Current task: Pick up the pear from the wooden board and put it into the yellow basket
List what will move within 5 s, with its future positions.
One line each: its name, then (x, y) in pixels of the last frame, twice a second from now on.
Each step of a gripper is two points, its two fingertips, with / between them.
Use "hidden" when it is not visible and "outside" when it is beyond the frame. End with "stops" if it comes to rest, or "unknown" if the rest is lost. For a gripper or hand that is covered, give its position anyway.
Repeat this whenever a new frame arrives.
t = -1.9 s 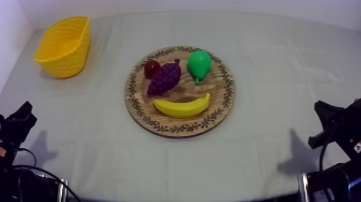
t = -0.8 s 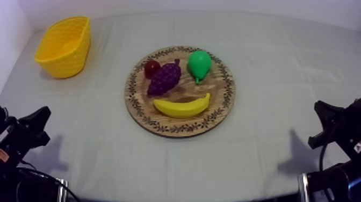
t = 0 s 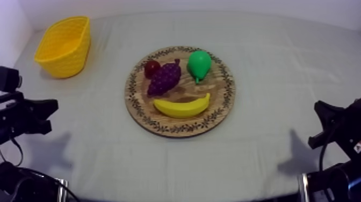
robot's left gripper: (56, 105)/(56, 105) (65, 97)/(65, 97) (94, 80)/(94, 80) (147, 68)/(147, 68) (179, 55)/(179, 55) (184, 45)/(200, 46) (175, 47)/(215, 50) (176, 53)/(213, 55) (180, 60)/(214, 63) (182, 62)/(212, 65) (186, 64)/(209, 67)

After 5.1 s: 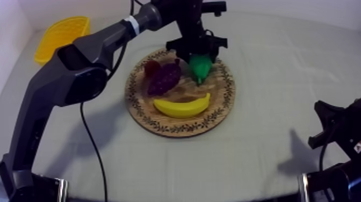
green toy pear: (201, 65) (195, 43) (163, 25) (105, 15) (46, 15) (31, 20) (42, 19) (59, 39) (62, 41) (68, 43) (71, 49)
robot's left gripper: (187, 63)/(210, 66) (179, 42)/(206, 44) (152, 27)/(182, 27) (91, 19)/(118, 14) (28, 21)/(50, 12) (22, 26)/(43, 17) (34, 25)/(53, 17) (52, 44)/(70, 39) (52, 46)/(74, 39) (49, 46)/(75, 38) (42, 38)/(70, 28)

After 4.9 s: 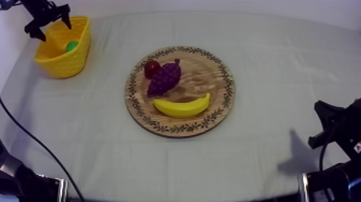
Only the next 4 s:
robot's left gripper: (44, 41)/(71, 32) (32, 30)/(59, 19) (27, 28)/(45, 21) (34, 35)/(37, 34) (21, 41)/(21, 41) (14, 64)/(14, 64) (15, 97)/(15, 97) (30, 110)/(30, 110) (31, 107)/(31, 107)

